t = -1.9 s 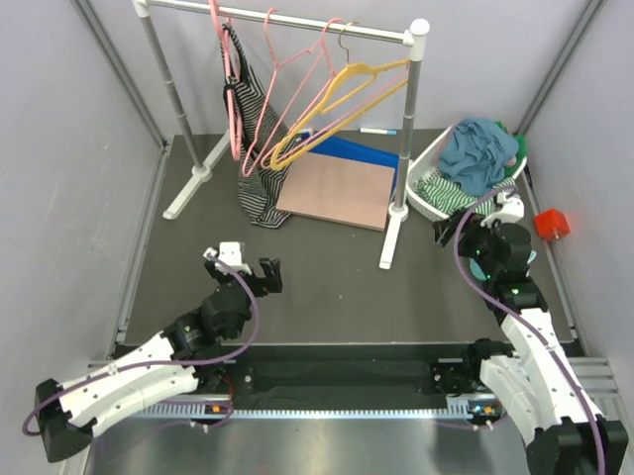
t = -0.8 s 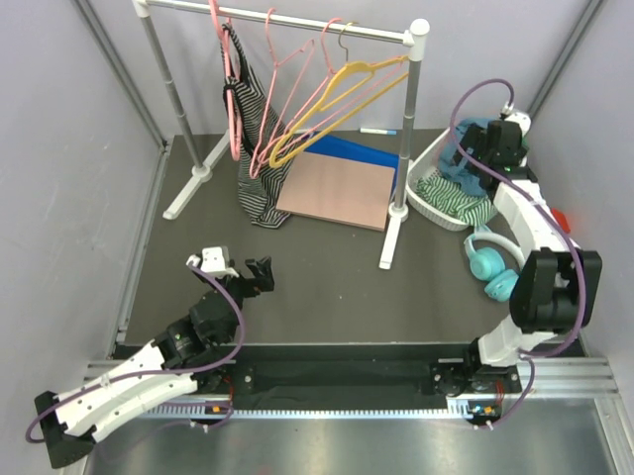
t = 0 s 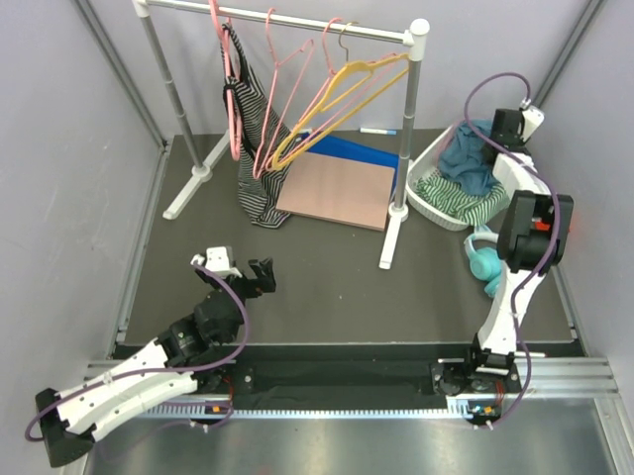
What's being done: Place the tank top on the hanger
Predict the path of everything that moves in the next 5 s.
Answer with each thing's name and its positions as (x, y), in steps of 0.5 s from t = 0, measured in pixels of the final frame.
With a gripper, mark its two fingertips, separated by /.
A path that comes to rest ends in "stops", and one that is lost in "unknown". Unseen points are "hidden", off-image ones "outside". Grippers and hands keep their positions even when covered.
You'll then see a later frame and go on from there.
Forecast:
blue tank top: (474, 157) (477, 155) (443, 193) (369, 257) (360, 264) (353, 269) (352, 269) (351, 268) (347, 267) (338, 264) (305, 238)
robot's left gripper: (234, 261)/(269, 258) (235, 261)/(270, 259) (249, 260)/(283, 263) (268, 262)/(300, 273) (285, 269)/(315, 284) (289, 278)/(320, 286) (282, 290)/(310, 291) (303, 296)/(329, 299) (327, 299)/(328, 299) (265, 259)/(266, 259) (225, 210)/(225, 210)
robot's right gripper: (492, 152)/(500, 157) (509, 136)/(509, 136) (474, 155)/(474, 156) (354, 236)/(354, 235) (345, 249)/(368, 248) (345, 306)/(365, 301) (334, 297)/(354, 293) (346, 285)/(353, 284) (355, 282)/(355, 282) (383, 239)/(383, 239) (374, 192)/(374, 192)

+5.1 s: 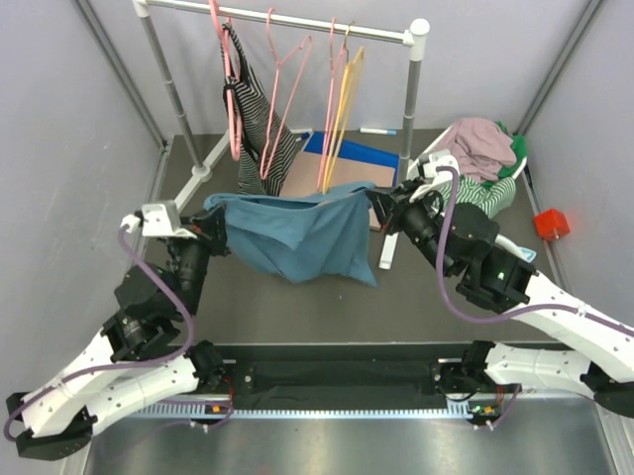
blue tank top: (299, 234) (303, 270) (316, 285) stops
robot's left gripper: (221, 202)/(221, 202) (264, 228)/(265, 228) (272, 274)/(298, 282) (266, 261)/(300, 269) (259, 261)/(292, 266) stops
robot's right gripper: (369, 188)/(370, 188) (360, 228)/(360, 228) (364, 274)/(379, 271) (369, 241)/(397, 236) (326, 165)/(358, 157) (296, 138)/(325, 134) (280, 132)/(305, 131) (285, 136)/(304, 136) (289, 134)/(306, 135) (312, 115)/(330, 116) (324, 86)/(342, 90)

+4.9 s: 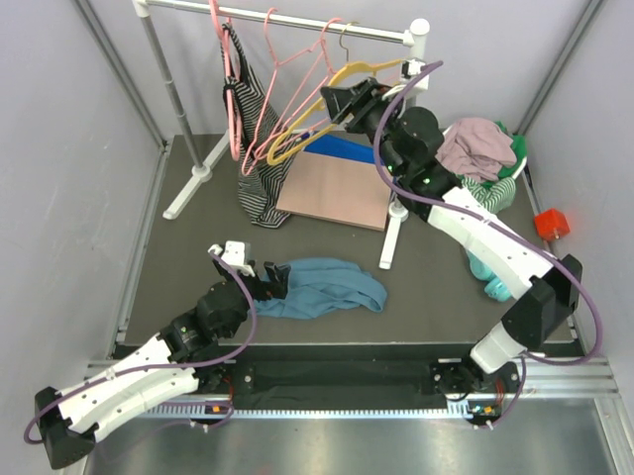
blue tank top: (319, 288) (319, 288) (319, 288) (319, 288) (319, 288) (319, 288) (319, 288) (319, 288) (319, 288) (312, 284) (308, 274)
yellow hanger: (343, 101) (343, 103) (343, 100) (345, 98) (352, 108) (362, 133) (368, 179) (374, 233) (379, 259) (380, 270) (379, 280)
robot's left gripper: (254, 261)/(288, 265) (254, 261)/(288, 265) (254, 261)/(288, 265) (254, 261)/(288, 265) (254, 261)/(288, 265) (254, 261)/(288, 265) (253, 262)/(287, 266) (259, 269)/(288, 269) (267, 275)/(289, 273) (276, 255)/(276, 255) (318, 201)/(318, 201)
robot's right gripper: (324, 88)/(342, 92) (323, 85)/(340, 88) (326, 86)/(333, 87) (329, 87)/(334, 88) (333, 89)/(338, 90) (343, 120)/(348, 120) (348, 175)/(352, 173) (356, 231)/(359, 229) (367, 256)/(370, 254) (366, 267)/(369, 265) (366, 279)/(368, 276)

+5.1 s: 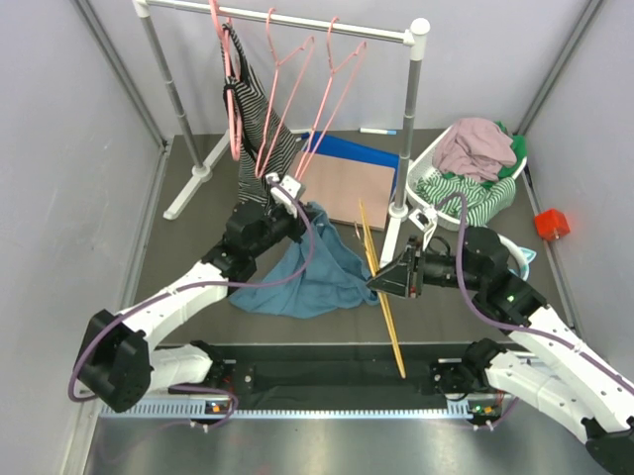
blue tank top: (307, 271) (308, 280) stops
yellow hanger: (378, 283) (373, 299) (370, 311) (362, 321) (350, 326) (342, 324) (339, 323) (336, 321) (334, 321) (331, 317) (328, 313)
robot's left gripper: (317, 209)/(317, 209) (283, 266)/(293, 267) (270, 271)/(288, 269) (279, 271)/(279, 271) (277, 258)/(277, 258) (278, 255)/(278, 255) (288, 258)/(288, 258) (296, 259)/(296, 259) (285, 250)/(306, 269) (254, 240)/(280, 256) (272, 248)/(292, 272)
robot's right gripper: (366, 282)/(368, 279) (359, 297)/(360, 295) (354, 308)/(355, 305) (349, 323)/(349, 320) (335, 330)/(335, 327) (328, 326)/(328, 324) (324, 325)/(324, 323) (322, 323)/(322, 321) (321, 322)/(321, 319) (320, 320)/(320, 317) (317, 316)/(317, 313)

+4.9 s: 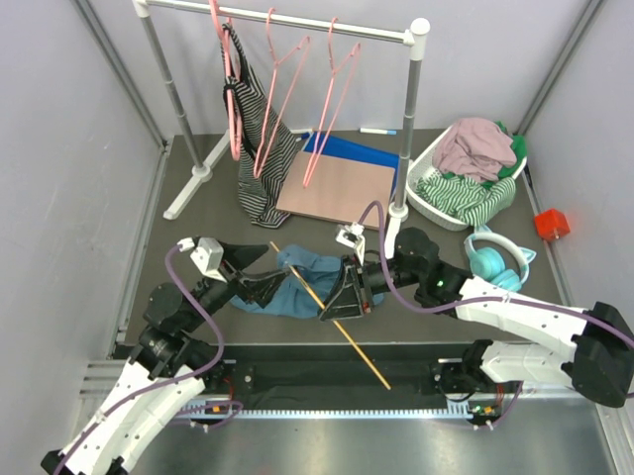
yellow hanger: (329, 314) (326, 312) (323, 309) (321, 308) (319, 308) (315, 303) (308, 296) (303, 291) (301, 289) (295, 285) (286, 280)
robot's left gripper: (268, 246)/(289, 267) (276, 247)/(294, 276) (289, 246)/(302, 276) (299, 246)/(311, 274) (317, 250)/(324, 269) (323, 261)/(323, 261) (311, 251)/(311, 251) (306, 249)/(307, 249) (305, 249)/(305, 249) (300, 244)/(300, 244) (280, 241)/(280, 241)
robot's right gripper: (318, 317)/(317, 313) (314, 315)/(314, 312) (312, 311)/(312, 308) (311, 308)/(310, 305) (311, 307)/(310, 304) (314, 300)/(314, 298) (324, 287)/(330, 274) (342, 270)/(363, 265) (352, 276)/(363, 274) (363, 269)/(363, 269) (366, 284)/(366, 284)

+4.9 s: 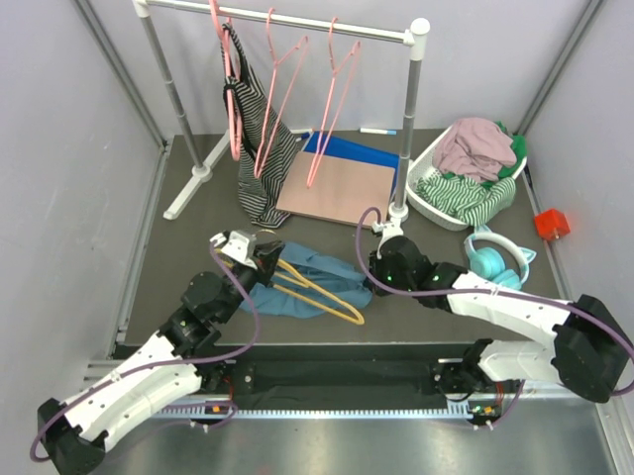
yellow hanger: (286, 280) (280, 278) (280, 277) (279, 276) (279, 278) (272, 280) (263, 275) (262, 276) (272, 279) (283, 286) (287, 289)
robot's left gripper: (281, 241)/(282, 241) (271, 240)/(271, 240) (267, 239)/(267, 239) (268, 238)/(269, 239) (269, 239)/(270, 239) (265, 238)/(265, 238) (249, 238)/(250, 238) (244, 239)/(244, 240) (261, 243)/(261, 243) (277, 248)/(277, 248) (286, 252)/(286, 253)
robot's right gripper: (366, 283)/(366, 283) (362, 301)/(362, 301) (371, 303)/(371, 303) (365, 297)/(365, 297) (331, 295)/(331, 295) (306, 302)/(306, 302) (310, 295)/(310, 295) (318, 294)/(318, 294) (279, 290)/(295, 279) (312, 294)/(337, 274) (314, 306)/(327, 293)

